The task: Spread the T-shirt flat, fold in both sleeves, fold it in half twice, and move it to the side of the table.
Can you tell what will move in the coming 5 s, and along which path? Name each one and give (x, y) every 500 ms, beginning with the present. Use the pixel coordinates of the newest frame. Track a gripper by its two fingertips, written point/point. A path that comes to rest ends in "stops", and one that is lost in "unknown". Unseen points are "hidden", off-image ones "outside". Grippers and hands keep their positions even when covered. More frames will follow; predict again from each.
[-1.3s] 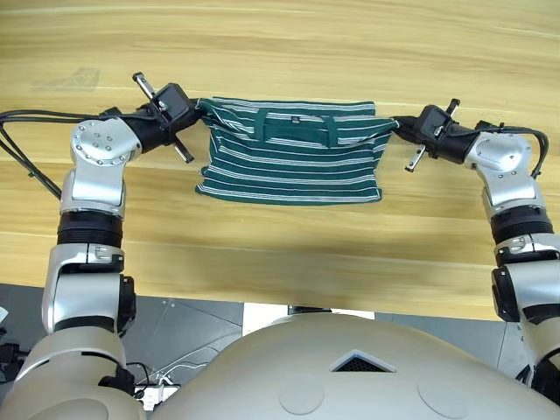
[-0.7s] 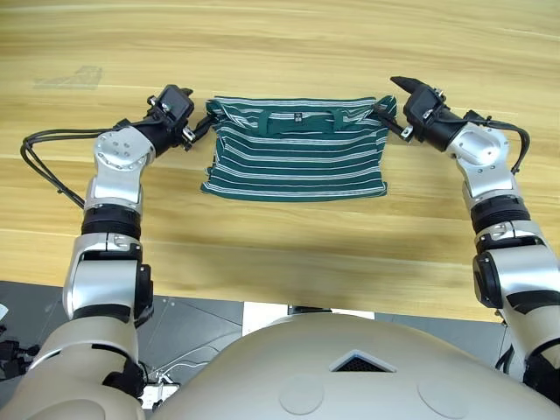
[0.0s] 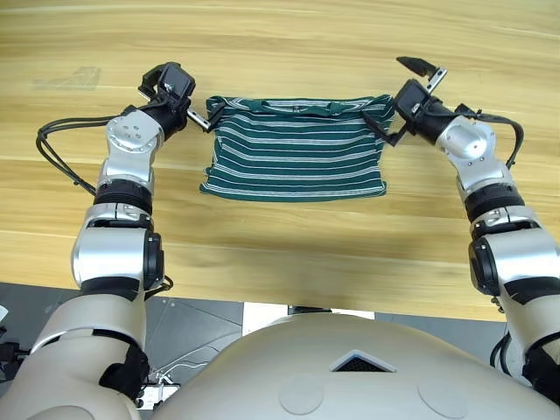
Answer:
green striped T-shirt: (297, 149) (297, 143) (299, 145) (310, 154) (321, 162) (328, 168) stops
left gripper: (165, 66)/(225, 104) (139, 40)/(207, 68) (119, 11)/(196, 33) (143, 9)/(216, 48) (167, 7)/(236, 62) (208, 65)/(250, 123) (265, 184)/(255, 226) (277, 189)/(266, 229) (286, 202)/(274, 232) (283, 212)/(275, 230) (279, 223)/(277, 228)
right gripper: (396, 59)/(361, 112) (388, 41)/(357, 96) (366, 61)/(345, 118) (363, 94)/(346, 159) (359, 126)/(346, 200) (369, 162)/(361, 230) (390, 194)/(388, 244) (374, 200)/(376, 246) (363, 211)/(367, 244) (361, 220)/(364, 239) (358, 228)/(361, 234)

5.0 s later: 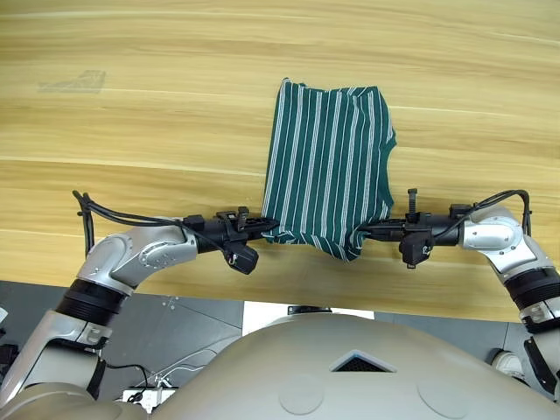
green striped T-shirt: (329, 169) (327, 176) (325, 183) (324, 190) (314, 186) (311, 184) (308, 183) (307, 182) (309, 150) (469, 159) (533, 156)
left gripper: (279, 223)/(277, 228) (274, 214)/(273, 219) (269, 206)/(269, 211) (264, 197)/(265, 202) (258, 183)/(262, 197) (243, 150)/(265, 179) (175, 100)/(229, 122) (51, 31)/(136, 26) (46, 16)/(139, 12) (72, 38)/(160, 39) (80, 38)/(169, 40)
right gripper: (358, 228)/(361, 234) (365, 201)/(366, 206) (371, 173)/(371, 179) (378, 145)/(376, 151) (359, 129)/(353, 143) (363, 111)/(343, 146) (356, 105)/(328, 157) (320, 94)/(299, 160) (294, 82)/(297, 137) outside (558, 4)/(555, 0)

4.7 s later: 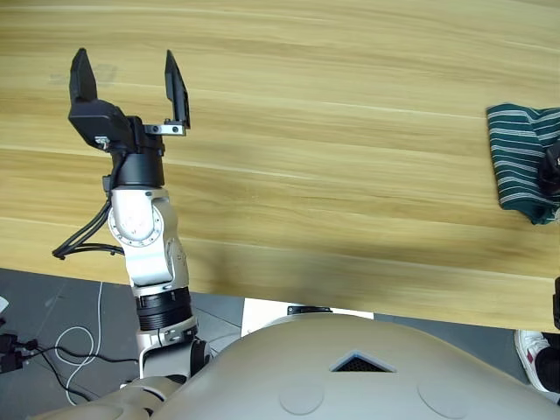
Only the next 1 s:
left gripper: (82, 47)/(168, 49) (78, 32)/(170, 34) (179, 58)/(253, 75)
right gripper: outside (558, 4)/(555, 0) (492, 42)/(423, 45)

